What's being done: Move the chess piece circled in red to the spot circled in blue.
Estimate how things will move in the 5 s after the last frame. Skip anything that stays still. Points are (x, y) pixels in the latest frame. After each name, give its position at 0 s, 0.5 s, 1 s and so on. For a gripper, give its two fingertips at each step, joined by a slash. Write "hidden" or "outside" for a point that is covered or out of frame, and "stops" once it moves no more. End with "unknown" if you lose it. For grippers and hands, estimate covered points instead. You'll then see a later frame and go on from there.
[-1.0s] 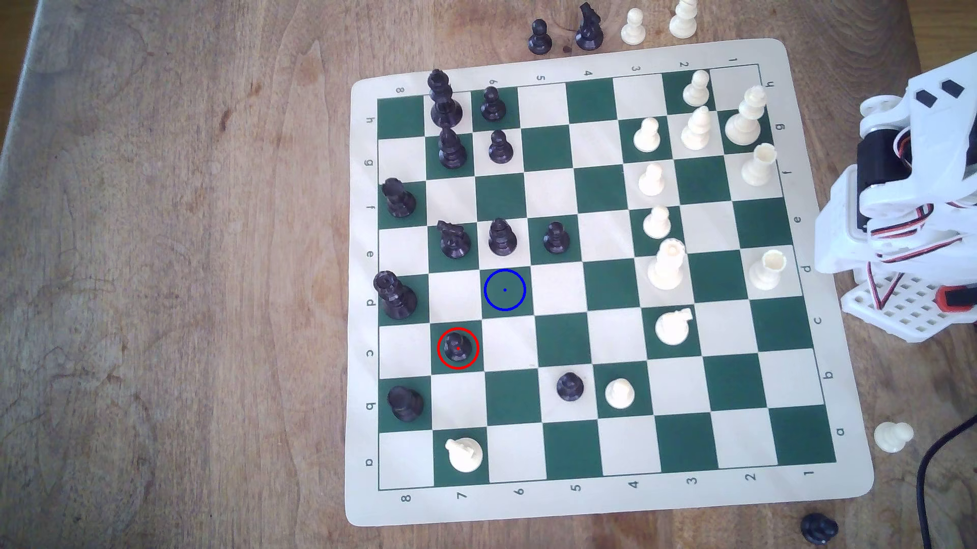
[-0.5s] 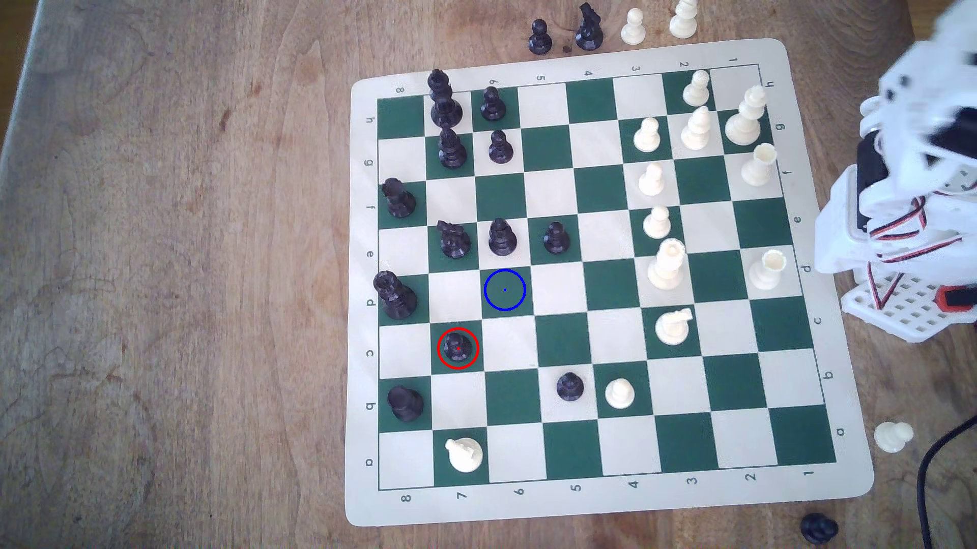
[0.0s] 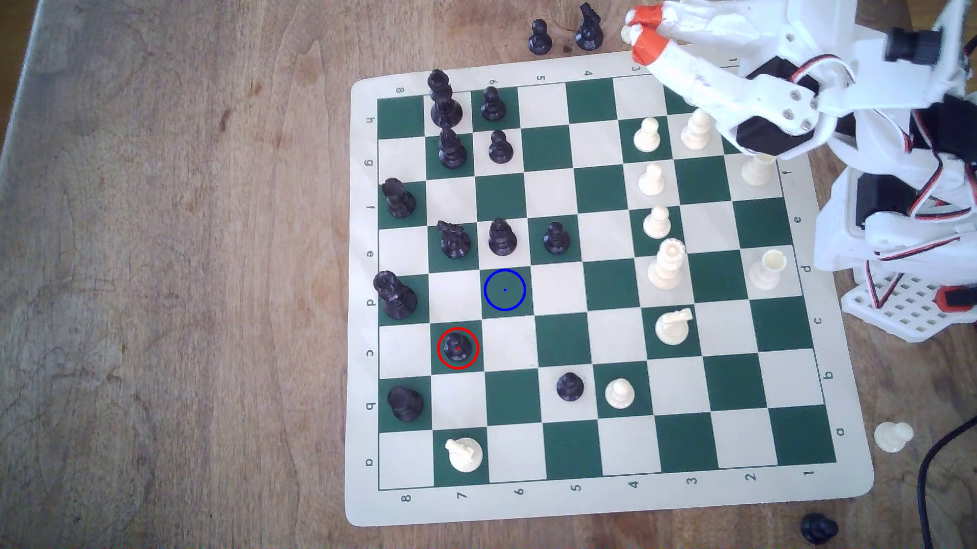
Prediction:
gripper: (616, 55)/(616, 55) (623, 198)/(623, 196) (607, 268)/(603, 252) (522, 317)/(519, 296) (476, 327)/(474, 303) (454, 339)/(453, 316) (448, 340)/(448, 314) (454, 351)/(453, 328) (457, 356)/(456, 333) (453, 357)/(452, 335) (452, 357)/(452, 348)

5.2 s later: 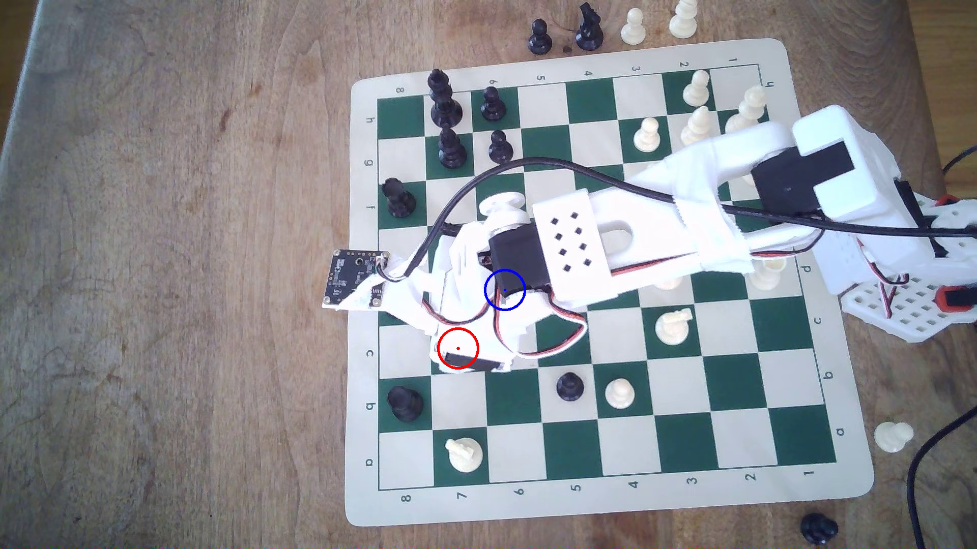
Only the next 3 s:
black chess pawn: hidden (493, 320) hidden hidden hidden hidden (504, 290)
gripper: (447, 365)/(446, 356) (487, 333)/(486, 323) (495, 278)/(495, 269) (509, 300)/(509, 292) (499, 303)/(498, 295) (508, 300)/(507, 269) (561, 282)/(558, 243)

